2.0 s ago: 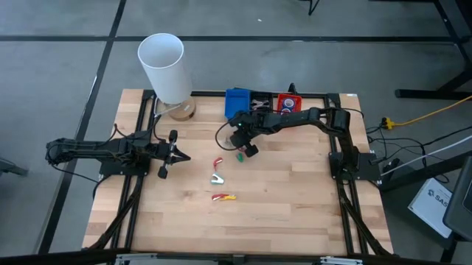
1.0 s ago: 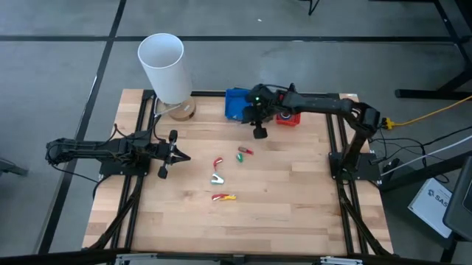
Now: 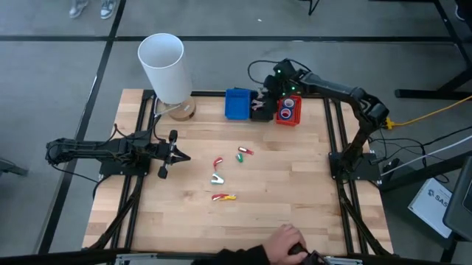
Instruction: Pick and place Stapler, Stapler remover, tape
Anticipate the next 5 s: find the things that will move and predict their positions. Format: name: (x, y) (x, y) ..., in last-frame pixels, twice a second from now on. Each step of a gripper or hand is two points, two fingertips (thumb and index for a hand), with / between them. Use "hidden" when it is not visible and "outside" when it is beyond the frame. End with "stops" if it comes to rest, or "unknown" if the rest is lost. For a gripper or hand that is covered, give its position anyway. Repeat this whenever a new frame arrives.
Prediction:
small pale stapler: (263, 93) (263, 97) (262, 100) (260, 104) hidden hidden (260, 105) stops
right gripper: (263, 91)/(261, 95) (264, 95)/(262, 99) (263, 96)/(259, 103) (261, 96)/(256, 107) (251, 106)/(249, 118) (241, 121)/(242, 133) (235, 131)/(238, 144) (229, 144)/(230, 155) (221, 163)/(221, 175) (217, 169)/(218, 180) (215, 173)/(215, 181)
hand on the left: (306, 254)/(305, 242) (299, 245)/(299, 233) (295, 250)/(294, 237) (291, 257)/(291, 246) outside outside outside outside outside outside outside

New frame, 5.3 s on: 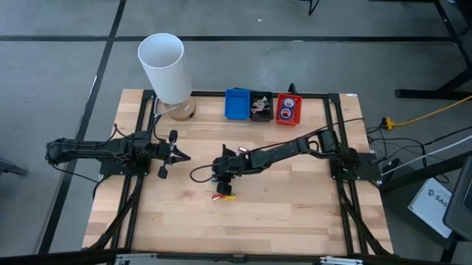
teal and silver stapler: (218, 179) (219, 178) (216, 164) (223, 139) (249, 121) (259, 111) (259, 108) (258, 109) (257, 110) (257, 110) hidden
right gripper: (213, 175)/(214, 181) (217, 175)/(218, 180) (213, 162)/(214, 166) (221, 137)/(221, 141) (246, 118)/(247, 122) (257, 109)/(257, 113) (259, 106)/(258, 110) (259, 104)/(257, 110) (260, 100)/(257, 111) (257, 102)/(254, 114) (246, 117)/(245, 129)
hand on the left: outside outside outside outside outside outside (303, 262)/(302, 248) (281, 240)/(285, 214) (278, 219)/(273, 197) (307, 262)/(305, 254) outside

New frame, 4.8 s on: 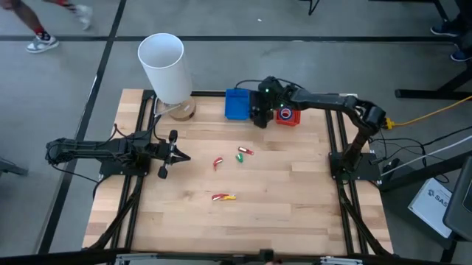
red and silver stapler: (220, 197) (220, 197) (220, 197) (220, 197) (220, 197) (220, 197) (220, 197) hidden hidden hidden (206, 164)
right gripper: (251, 107)/(249, 119) (238, 133)/(238, 144) (225, 160)/(227, 170) (214, 182)/(217, 191) (213, 188)/(215, 198) (214, 192)/(215, 201) (216, 193)/(217, 200) (218, 193)/(219, 197) (215, 185)/(216, 190) (210, 174)/(210, 178) (204, 163)/(204, 167)

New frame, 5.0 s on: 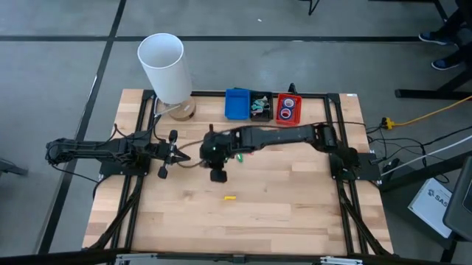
red and silver stapler: (206, 164) (215, 140) (224, 116) (231, 108) (238, 101) (239, 99) (238, 97) (240, 104) (240, 109) hidden hidden
right gripper: (204, 163)/(204, 167) (213, 138)/(213, 143) (222, 114)/(222, 119) (230, 106)/(229, 111) (237, 99)/(236, 103) (238, 97)/(237, 101) (238, 95)/(237, 100) (238, 95)/(235, 103) (237, 96)/(234, 108) (230, 110)/(229, 123) (221, 135)/(223, 146)
hand on the left: outside outside outside outside (267, 250)/(265, 232) (266, 250)/(264, 233) (265, 254)/(262, 237) (263, 259)/(258, 239) (259, 264)/(258, 246) outside outside

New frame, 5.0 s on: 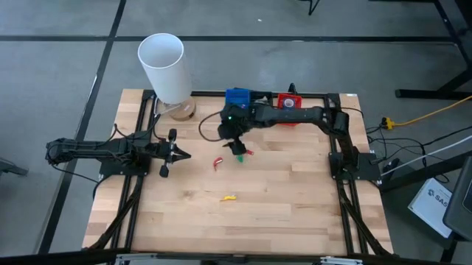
red and silver stapler: (218, 163) (218, 163) (218, 163) (217, 163) (215, 160) (215, 146) (218, 122) (226, 114) (234, 110) (239, 107) hidden
right gripper: (221, 135)/(223, 146) (216, 148)/(220, 158) (214, 157)/(218, 166) (214, 160)/(216, 165) (214, 158)/(215, 162) (213, 144)/(215, 148) (218, 120)/(219, 125) (226, 112)/(226, 116) (235, 107)/(234, 112) (238, 100)/(236, 108) (227, 111)/(225, 121)

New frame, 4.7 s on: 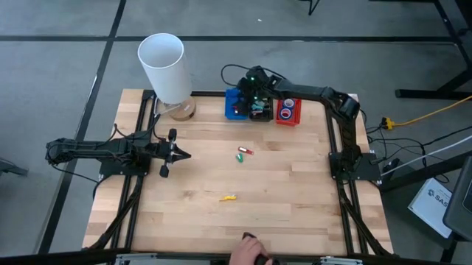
yellow stapler: (229, 198) (229, 198) (229, 198) (229, 198) (229, 198) hidden hidden (215, 186) (212, 165) (218, 136) (228, 115)
right gripper: (237, 96)/(233, 107) (223, 120)/(222, 131) (217, 144)/(219, 155) (220, 169)/(222, 179) (223, 194)/(226, 203) (225, 195)/(226, 201) (221, 194)/(222, 198) (212, 185)/(213, 189) (209, 164)/(209, 168) (214, 135)/(215, 140) (225, 114)/(225, 118)

